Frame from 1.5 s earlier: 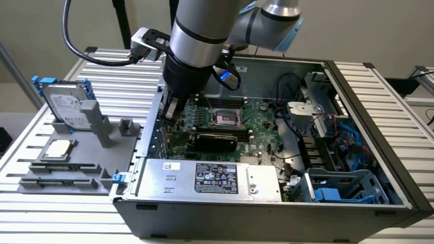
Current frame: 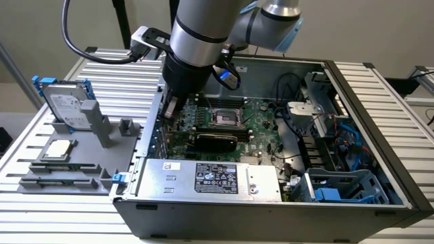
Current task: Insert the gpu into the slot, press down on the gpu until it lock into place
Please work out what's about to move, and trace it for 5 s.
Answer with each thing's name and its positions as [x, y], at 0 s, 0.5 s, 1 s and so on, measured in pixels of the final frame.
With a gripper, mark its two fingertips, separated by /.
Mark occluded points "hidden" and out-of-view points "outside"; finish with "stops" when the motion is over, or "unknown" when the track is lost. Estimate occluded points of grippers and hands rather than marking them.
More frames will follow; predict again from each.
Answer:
gripper: [169, 121]/[169, 122] [169, 121]/[169, 122] [169, 122]/[169, 122] [169, 122]/[169, 122] [169, 123]/[169, 123] [169, 123]/[169, 123] [172, 122]/[172, 122] [177, 121]/[177, 122] [181, 122]/[181, 122] [185, 122]/[184, 123] [186, 123]/[186, 123]

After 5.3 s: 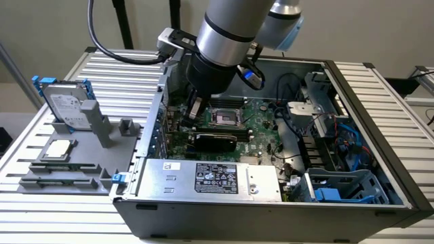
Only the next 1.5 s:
gripper: [188, 124]/[188, 124] [195, 125]/[195, 126] [200, 126]/[200, 127] [205, 127]/[205, 127]

